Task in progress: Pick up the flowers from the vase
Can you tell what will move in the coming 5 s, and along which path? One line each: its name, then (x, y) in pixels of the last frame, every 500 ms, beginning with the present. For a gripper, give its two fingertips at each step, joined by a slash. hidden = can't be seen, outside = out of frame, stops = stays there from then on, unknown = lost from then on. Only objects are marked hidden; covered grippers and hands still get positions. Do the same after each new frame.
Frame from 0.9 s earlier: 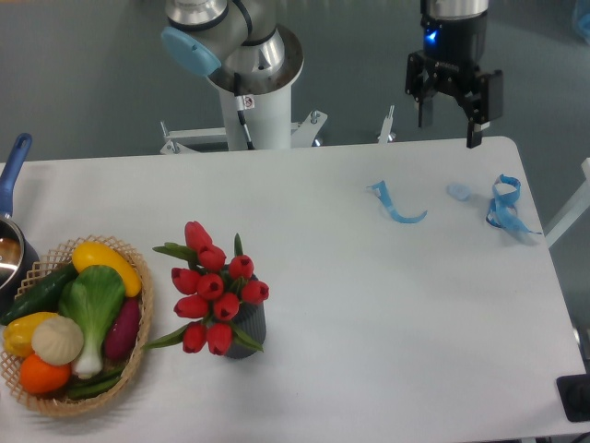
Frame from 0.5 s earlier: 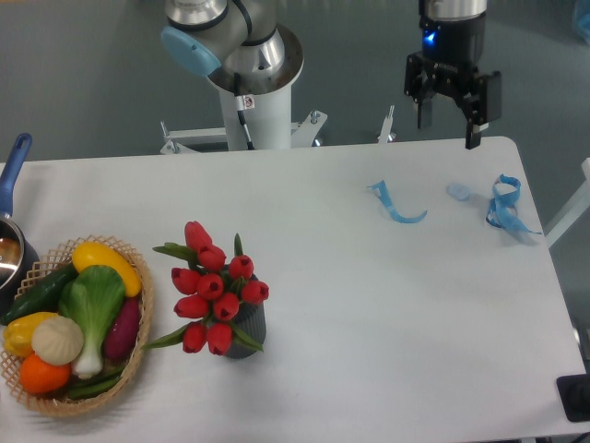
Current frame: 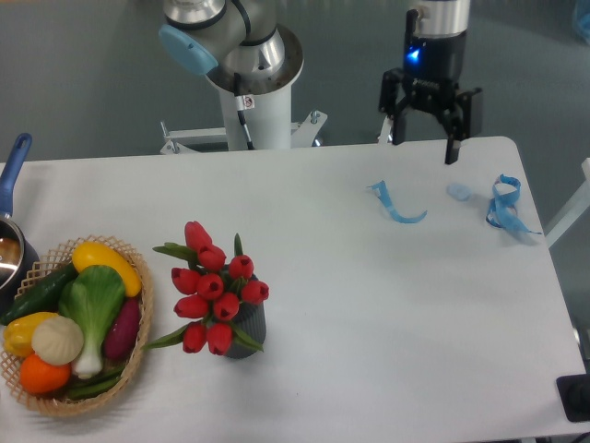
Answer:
red tulip bouquet: (214, 293) (214, 293) (214, 293) (214, 293) (214, 293) (214, 293) (214, 294) (214, 296) (211, 283) (207, 257) (244, 227)
gripper: (447, 161)/(398, 143) (407, 196)/(351, 179) (323, 238)/(274, 208) (268, 261)/(226, 223) (269, 292)/(229, 253) (257, 306)/(219, 265) (240, 314)/(207, 275) (229, 306)/(214, 288) (226, 293)/(209, 275) (217, 272)/(197, 253) (240, 251)/(215, 232)

